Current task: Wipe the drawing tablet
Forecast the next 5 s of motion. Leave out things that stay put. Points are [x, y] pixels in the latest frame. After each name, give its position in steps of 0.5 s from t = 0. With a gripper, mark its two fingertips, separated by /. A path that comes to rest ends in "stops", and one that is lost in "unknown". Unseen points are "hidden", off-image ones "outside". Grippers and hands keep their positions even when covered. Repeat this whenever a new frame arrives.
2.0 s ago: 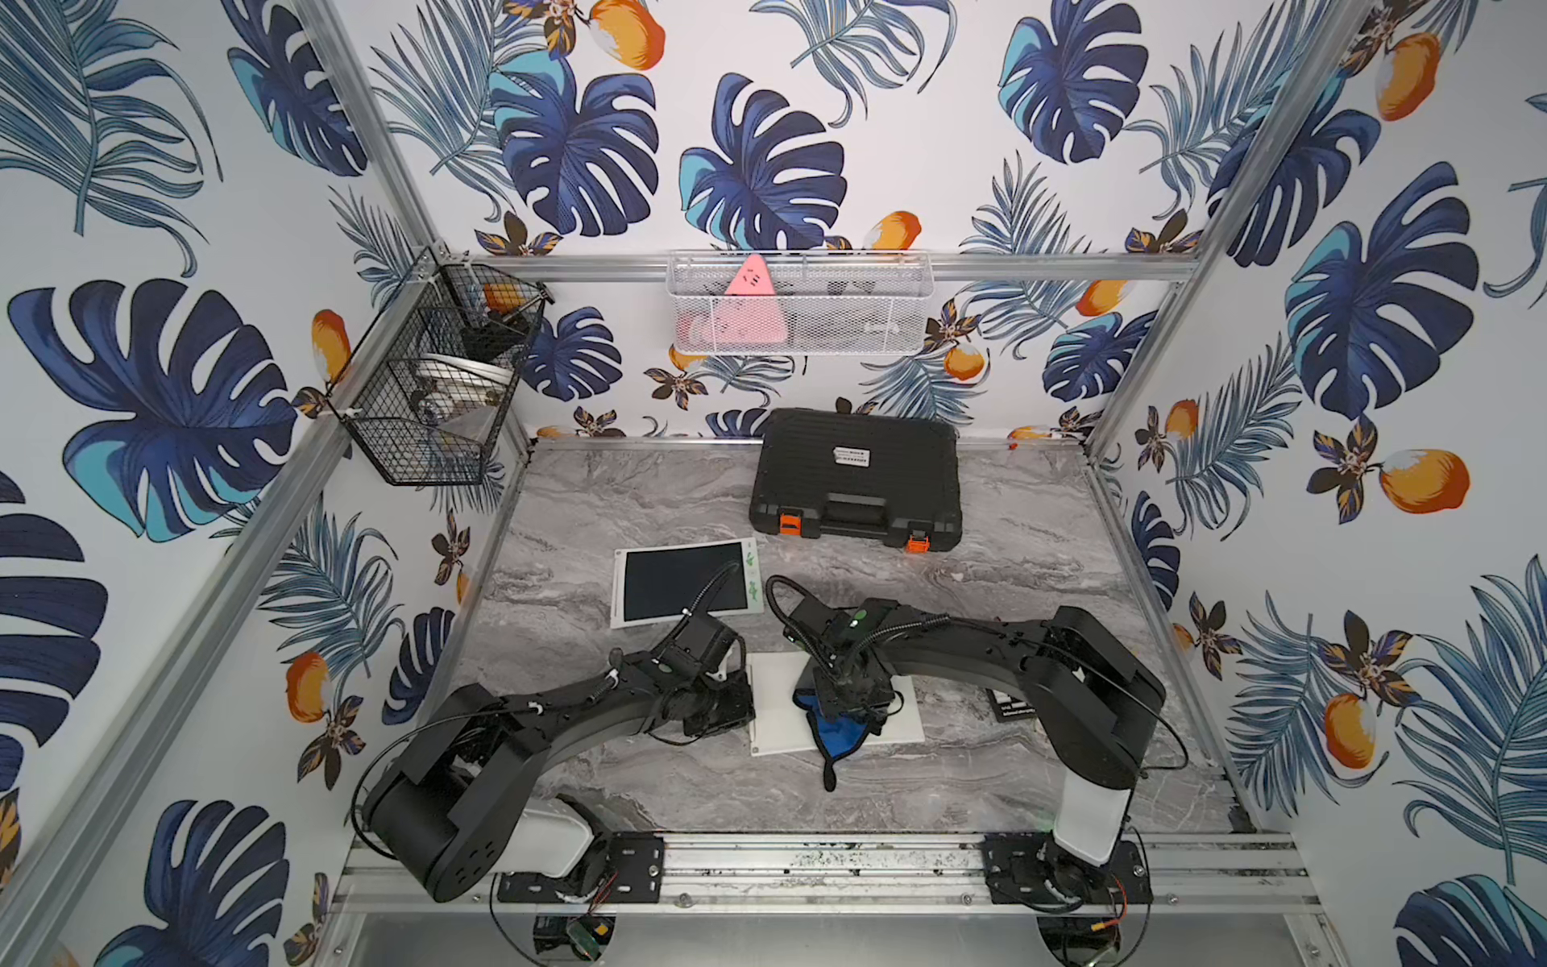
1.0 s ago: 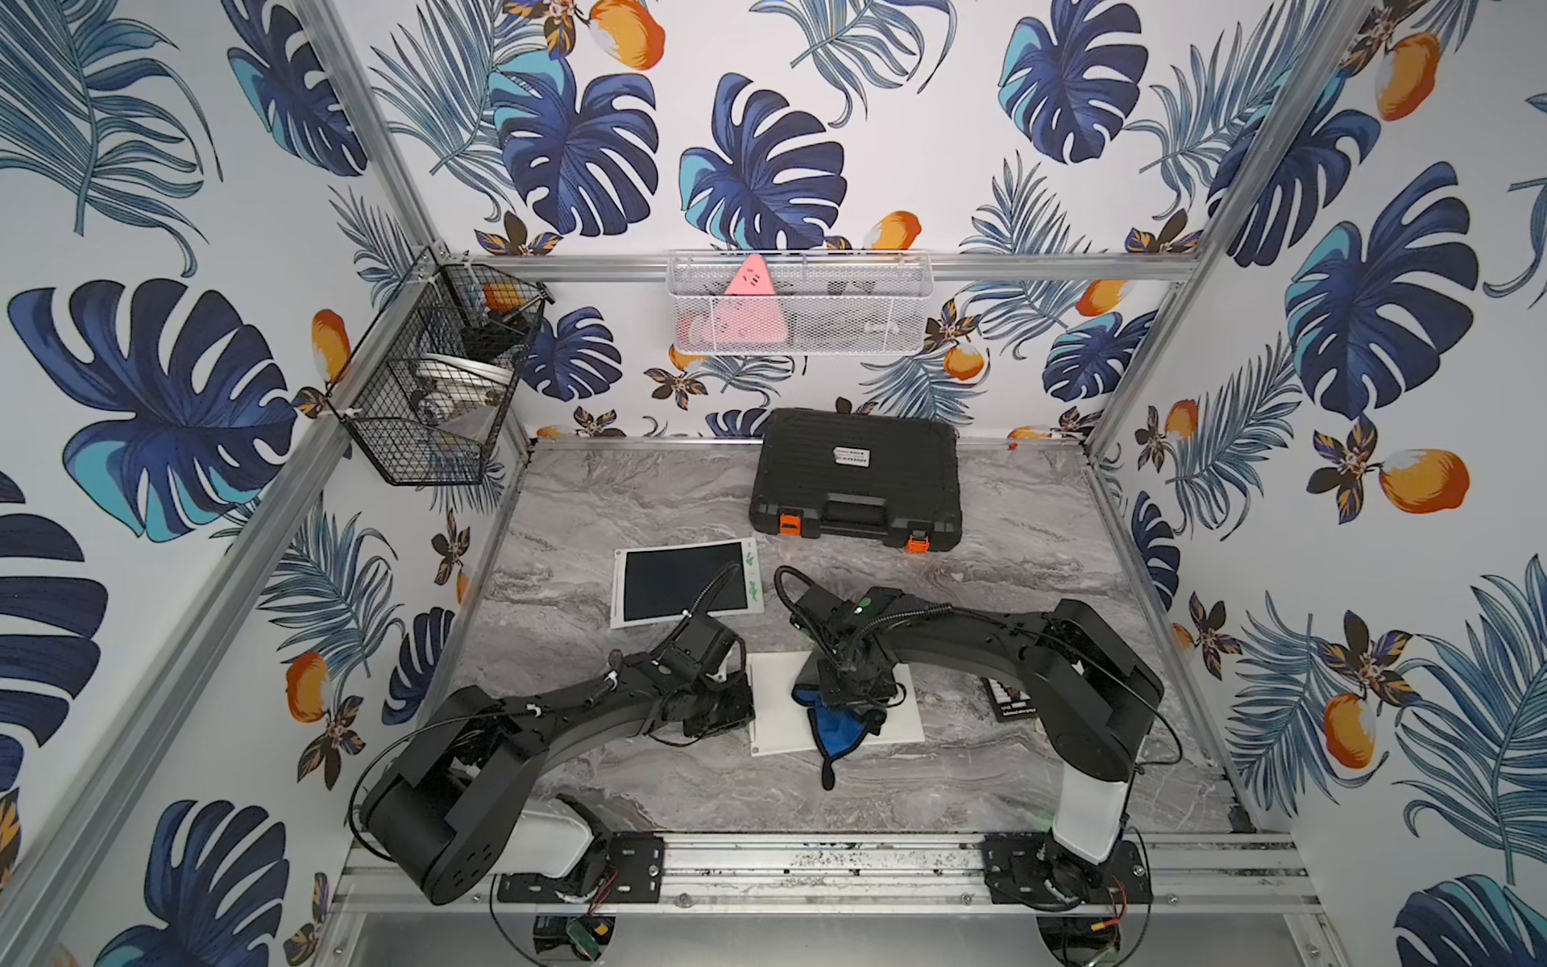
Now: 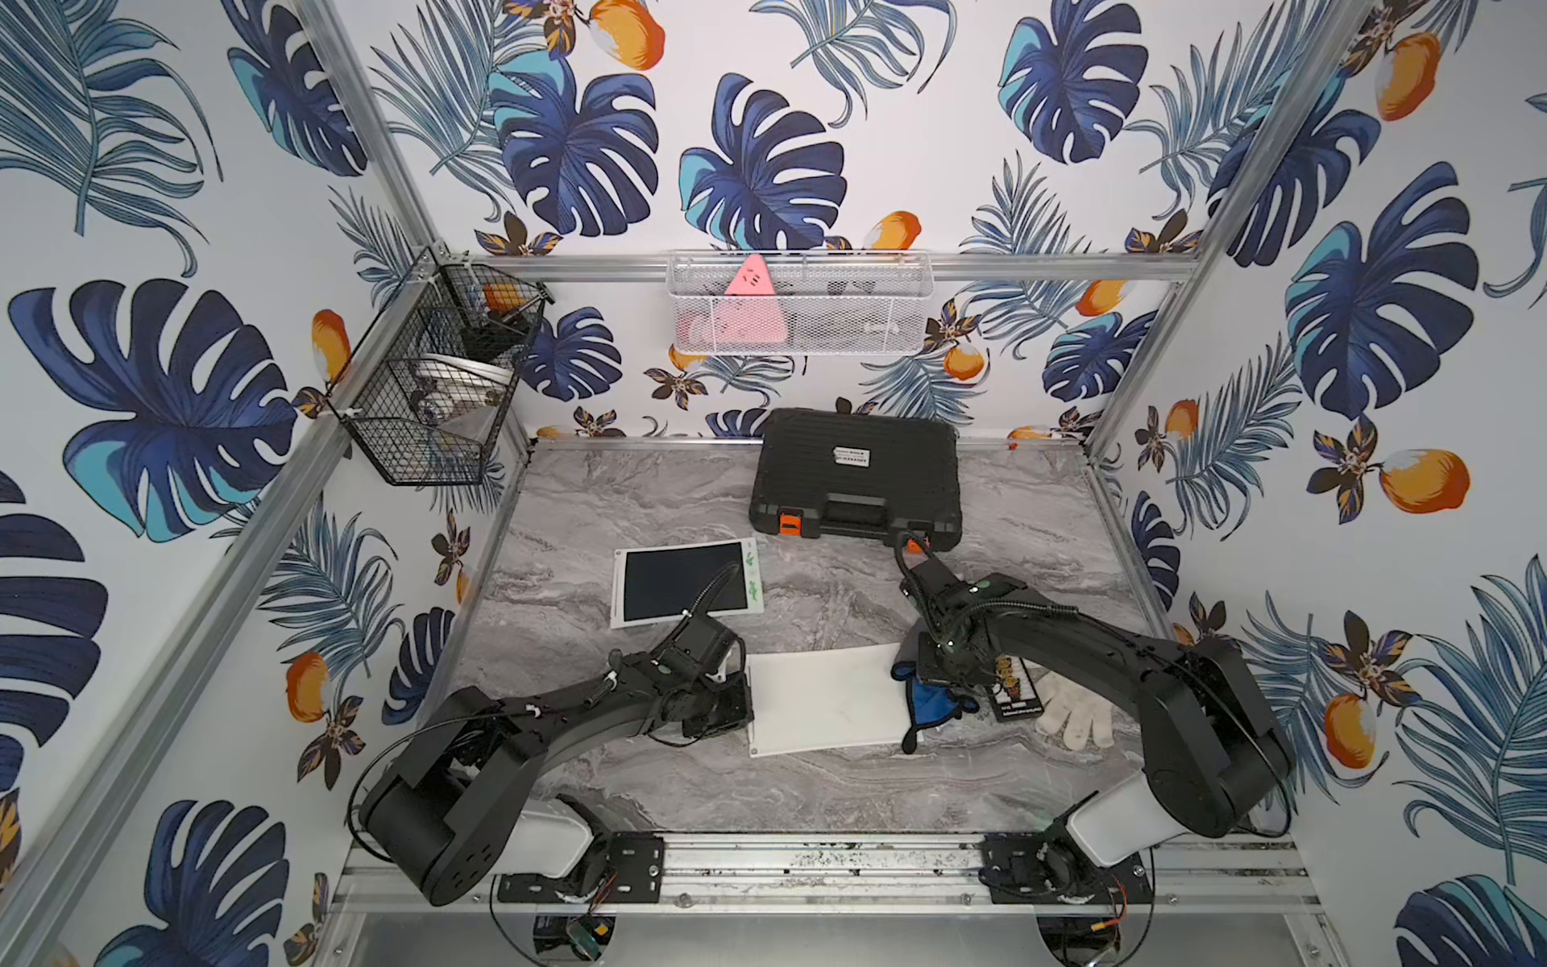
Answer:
blue and grey cloth: [933, 691] [854, 719] [841, 724] [838, 725] [840, 721] [839, 723] [910, 702] [906, 705] [865, 719] [831, 731] [827, 732]
robot's right gripper: [942, 678]/[945, 678] [851, 709]/[865, 704] [850, 715]/[865, 710] [831, 717]/[855, 709] [858, 712]/[862, 711] [836, 717]/[859, 711] [903, 689]/[907, 689] [932, 683]/[935, 683] [837, 714]/[857, 707] [847, 716]/[855, 713] [826, 722]/[855, 712]

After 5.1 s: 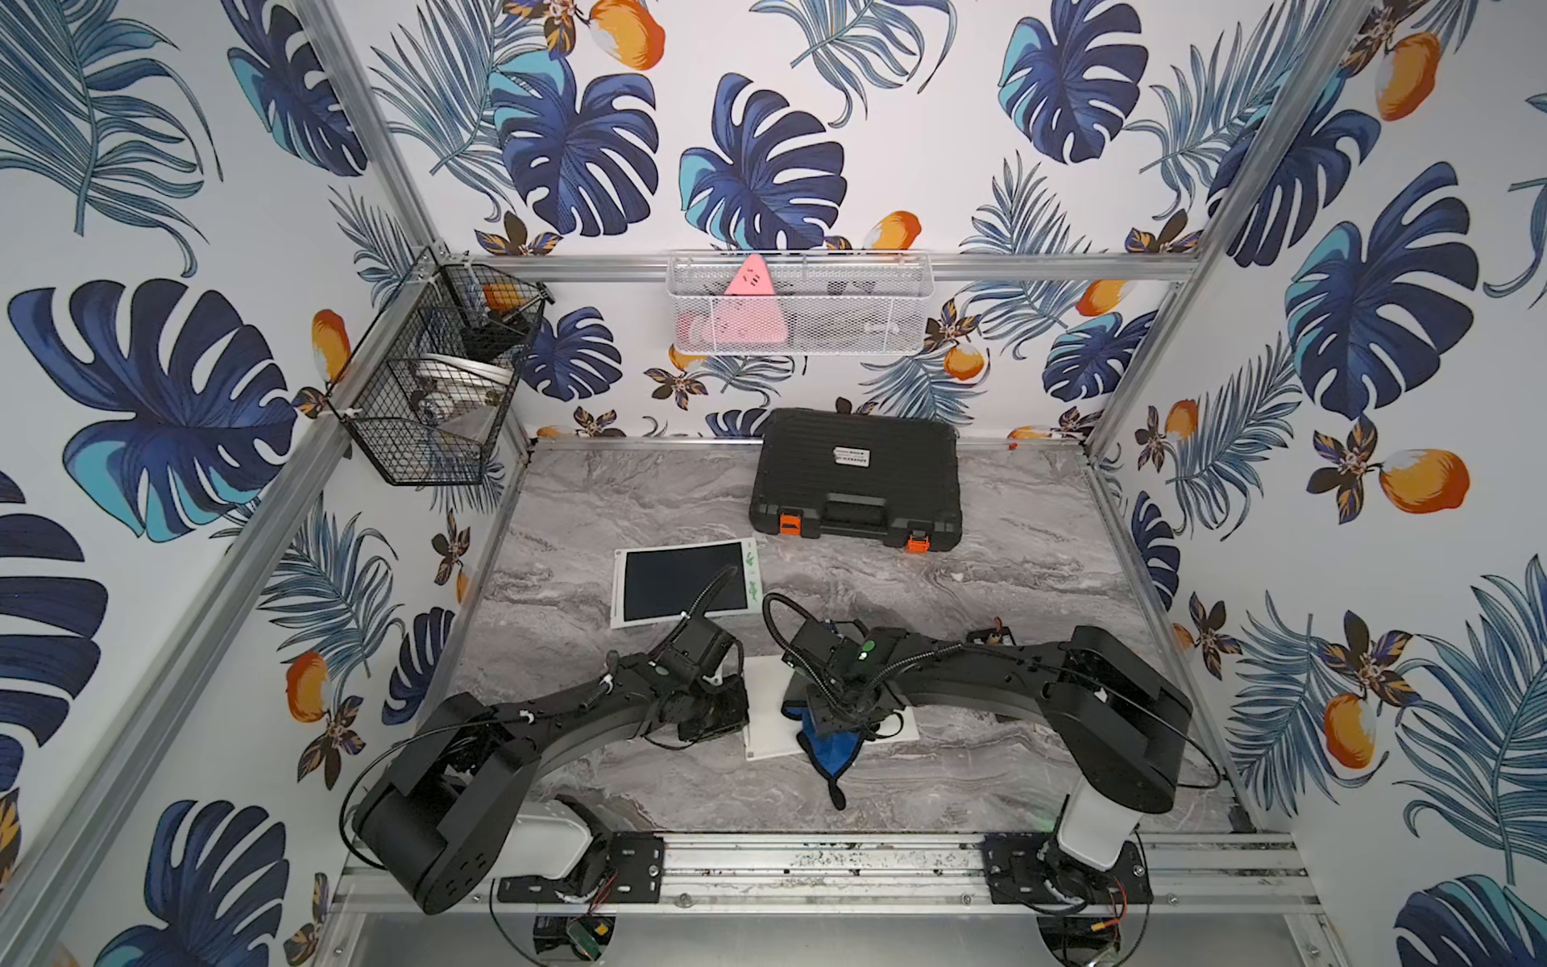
white flat tablet: [829, 701] [829, 701] [829, 701] [827, 701] [827, 701] [839, 690] [846, 679] [863, 666] [873, 655] [887, 645] [906, 631]
blue and grey cloth: [827, 733] [832, 728] [894, 689] [945, 699] [897, 707] [840, 683] [837, 663] [878, 633] [904, 590] [955, 590] [974, 643]
robot's left gripper: [736, 725]/[743, 723] [736, 725]/[742, 723] [737, 725]/[743, 723] [732, 728]/[742, 725] [730, 736]/[744, 731] [756, 728]/[765, 725] [762, 721]/[770, 718] [769, 712]/[777, 709] [787, 689]/[798, 684] [805, 671]/[823, 664] [828, 642]/[854, 632]
robot's right gripper: [825, 723]/[855, 712] [849, 715]/[852, 714] [910, 680]/[913, 680] [968, 679]/[971, 680] [921, 704]/[924, 704] [863, 676]/[866, 676] [867, 650]/[870, 650] [905, 624]/[908, 624] [911, 573]/[914, 573] [965, 570]/[968, 571] [986, 628]/[989, 628]

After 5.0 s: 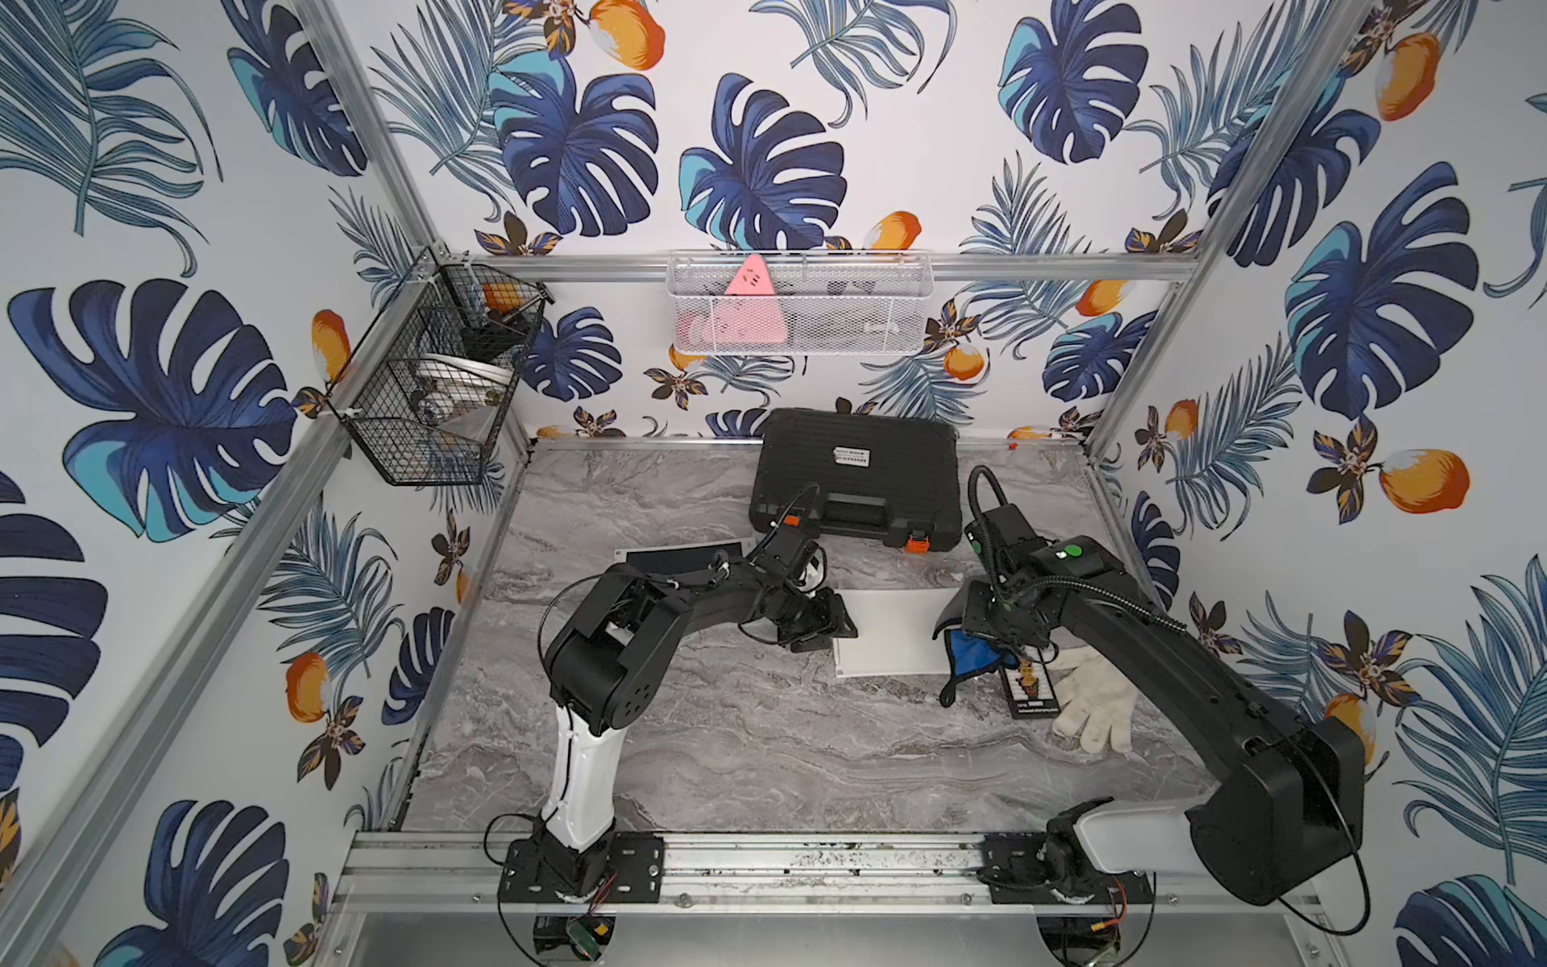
drawing tablet with dark screen: [686, 583] [686, 583] [686, 583] [686, 583] [686, 583] [686, 583] [688, 582] [697, 579] [700, 605] [708, 691] [713, 708]
blue and grey cloth: [974, 643] [919, 691] [875, 655] [800, 597] [809, 584] [861, 597] [826, 613] [804, 610] [822, 628] [858, 687] [856, 682]
robot's left gripper: [828, 642]/[854, 632] [701, 607]/[733, 588] [601, 626]/[630, 600] [603, 596]/[627, 569] [606, 590]/[629, 563] [607, 593]/[630, 566] [613, 588]/[636, 561] [622, 587]/[645, 561] [625, 612]/[651, 587] [622, 710]/[653, 680] [626, 700]/[661, 673]
robot's right gripper: [986, 628]/[989, 628] [927, 676]/[930, 675] [884, 639]/[887, 639] [802, 581]/[805, 581] [803, 566]/[830, 570] [827, 548]/[879, 549] [753, 567]/[793, 568] [736, 565]/[772, 570] [734, 599]/[770, 602] [761, 681]/[797, 681] [805, 667]/[845, 664]

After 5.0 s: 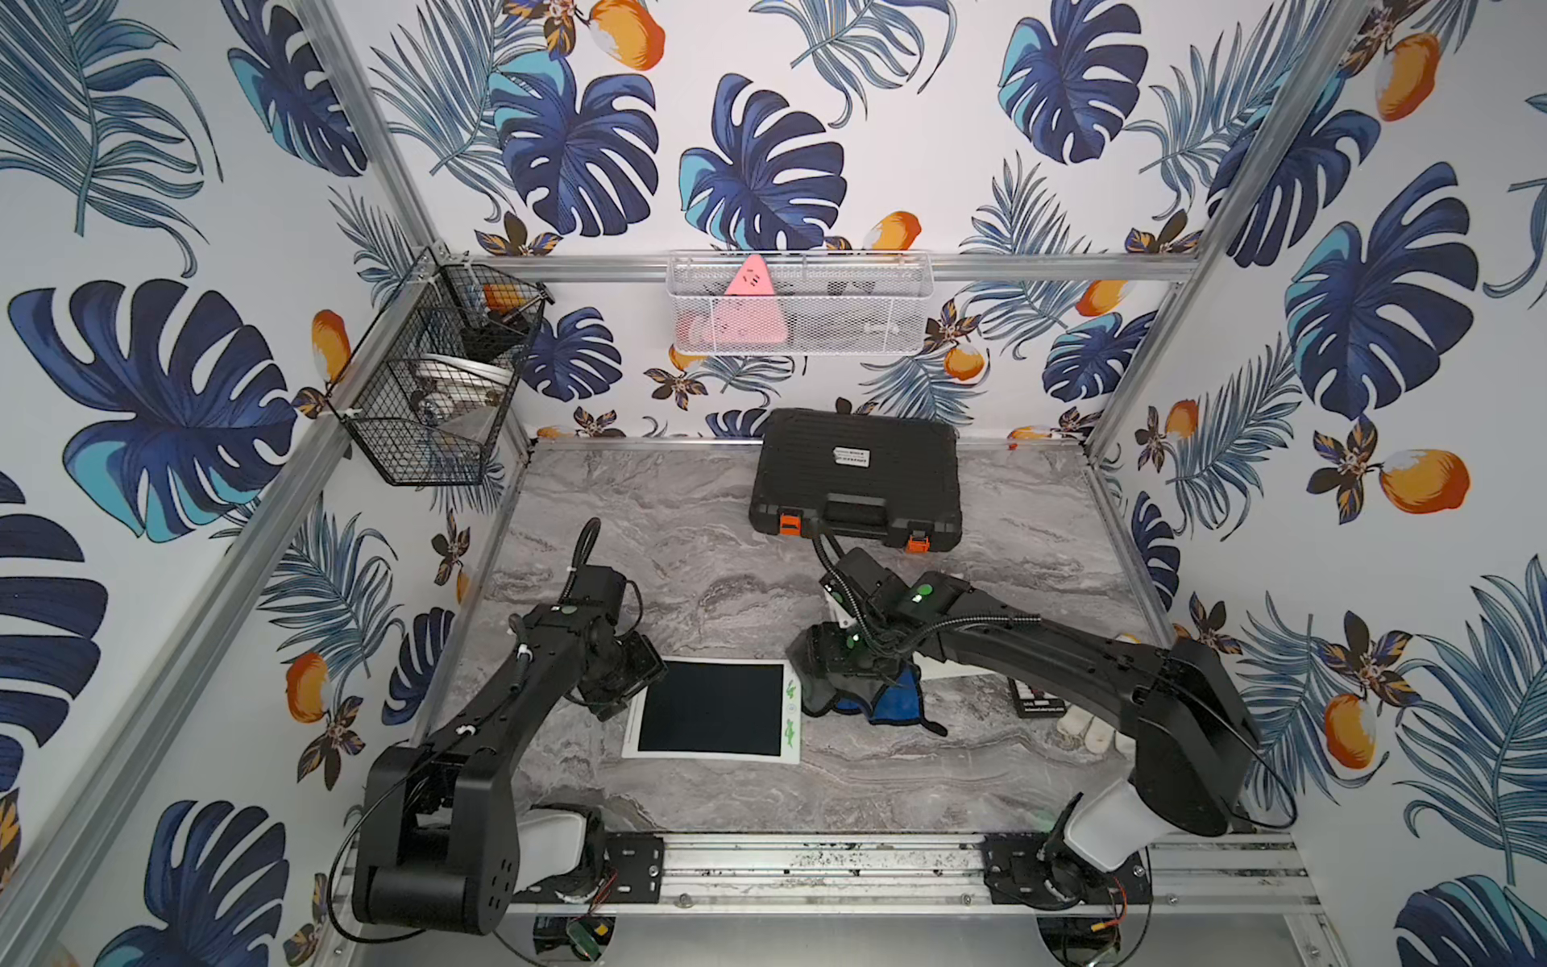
blue and grey cloth: [856, 682] [856, 682] [837, 683] [818, 684] [800, 681] [764, 666] [756, 658] [765, 636] [785, 622] [784, 627] [752, 649]
robot's right gripper: [805, 667]/[845, 664] [821, 679]/[868, 675] [848, 680]/[848, 680] [845, 665]/[848, 665] [804, 685]/[807, 685] [760, 675]/[762, 675] [782, 658]/[784, 658] [791, 633]/[793, 633] [781, 631]/[783, 632] [759, 639]/[761, 640] [752, 659]/[755, 660]

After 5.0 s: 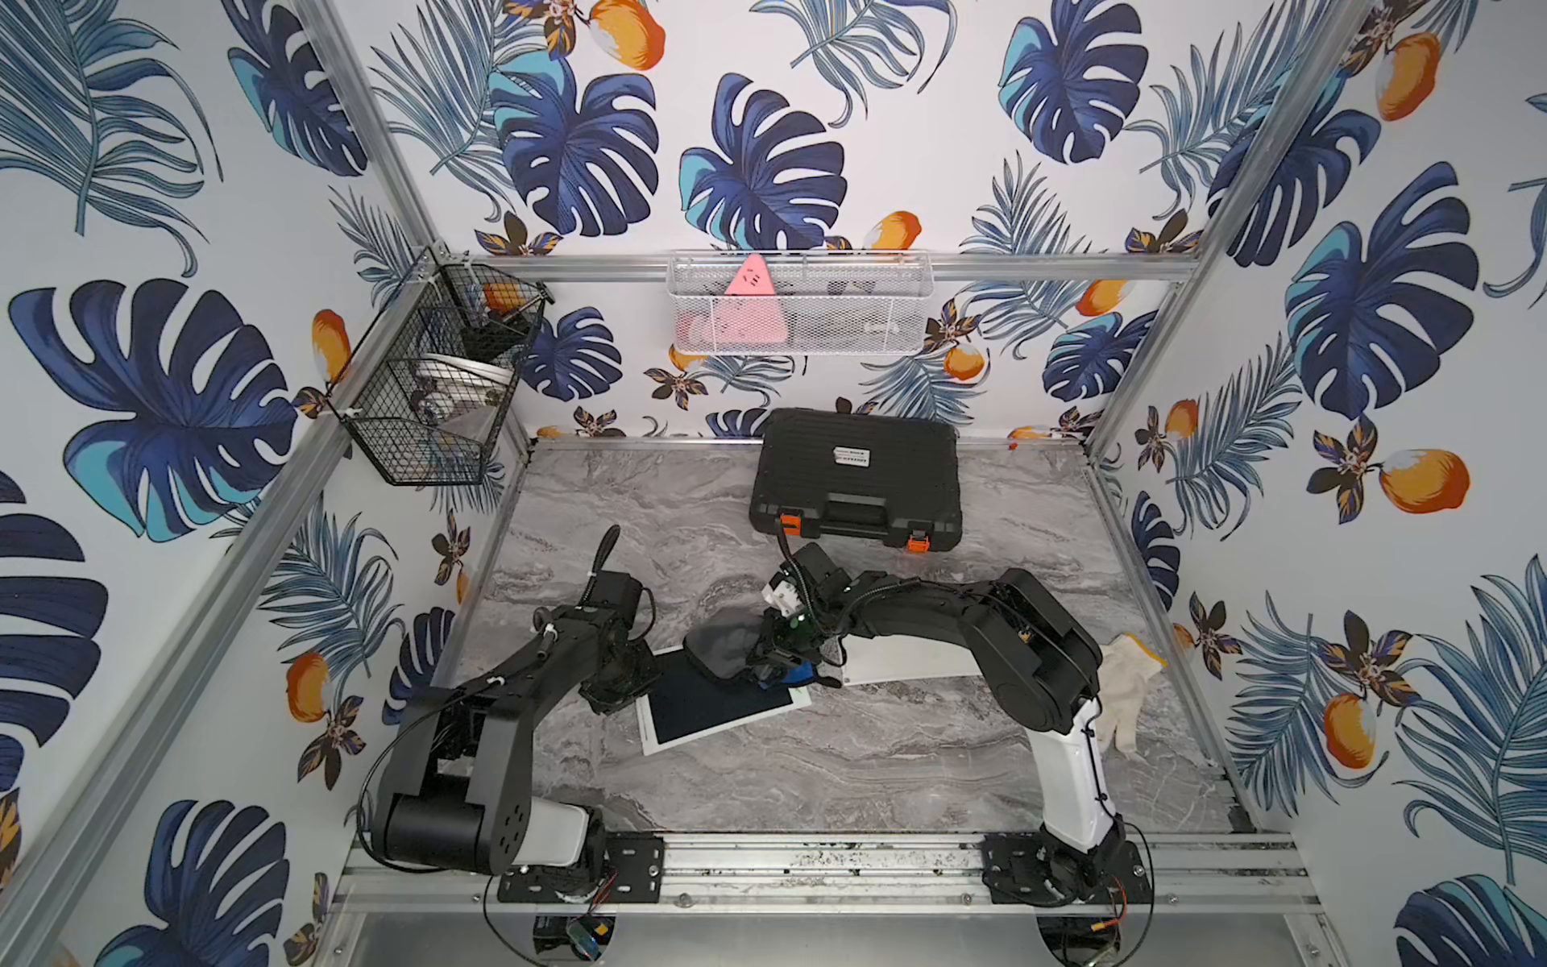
blue and grey cloth: [749, 650] [766, 659] [790, 657] [787, 662] [767, 677] [771, 676] [765, 666] [779, 666] [788, 665] [791, 657] [797, 645]
robot's right gripper: [754, 659]/[756, 660] [760, 674]/[762, 675] [767, 683]/[769, 683] [768, 686]/[770, 686] [763, 693]/[765, 693] [771, 688]/[773, 688] [766, 677]/[768, 677] [778, 679]/[780, 680] [781, 682]/[783, 682] [797, 670]/[799, 670] [791, 656]/[793, 656]

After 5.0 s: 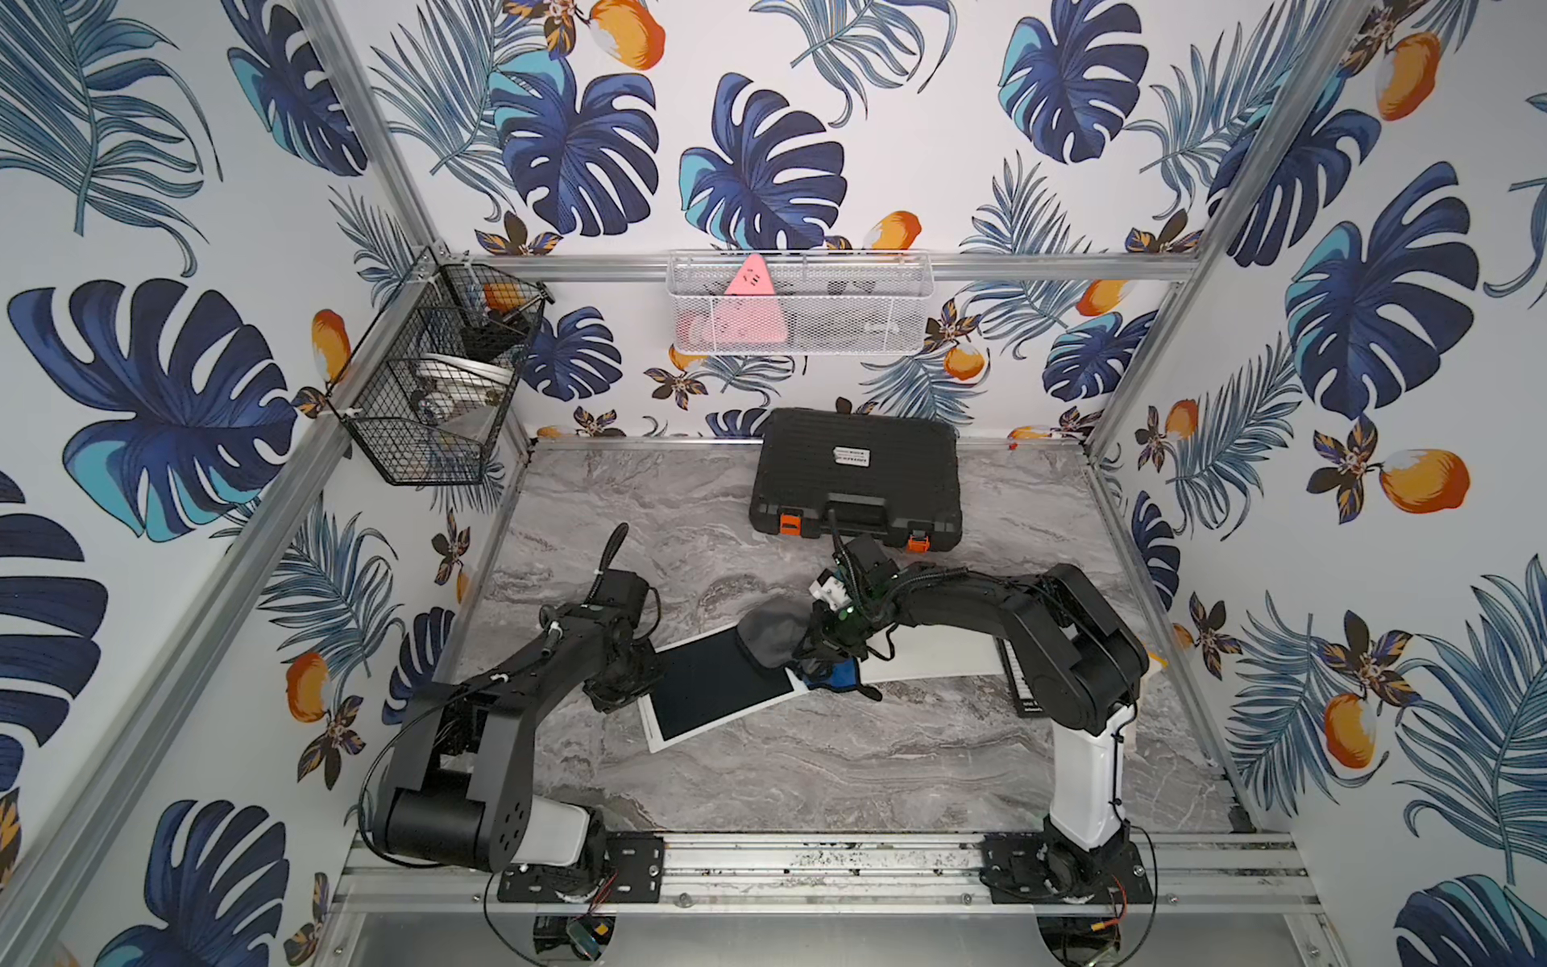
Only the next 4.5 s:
blue and grey cloth: [798, 645] [788, 632] [778, 619] [761, 616] [751, 614] [741, 612] [750, 607] [772, 599] [740, 619] [756, 617]
robot's left gripper: [640, 699]/[644, 697] [640, 699]/[644, 697] [641, 699]/[644, 697] [640, 698]/[644, 697] [640, 697]/[644, 696] [641, 697]/[644, 696] [642, 697]/[644, 696] [642, 696]/[645, 695] [644, 696]/[647, 695] [673, 651]/[680, 648]
robot's right gripper: [794, 655]/[796, 656] [785, 647]/[787, 648] [766, 633]/[768, 634] [740, 641]/[742, 641] [731, 639]/[733, 639] [739, 620]/[741, 621] [747, 609]/[749, 610] [767, 610]/[769, 611] [736, 631]/[738, 632] [754, 626]/[757, 627]

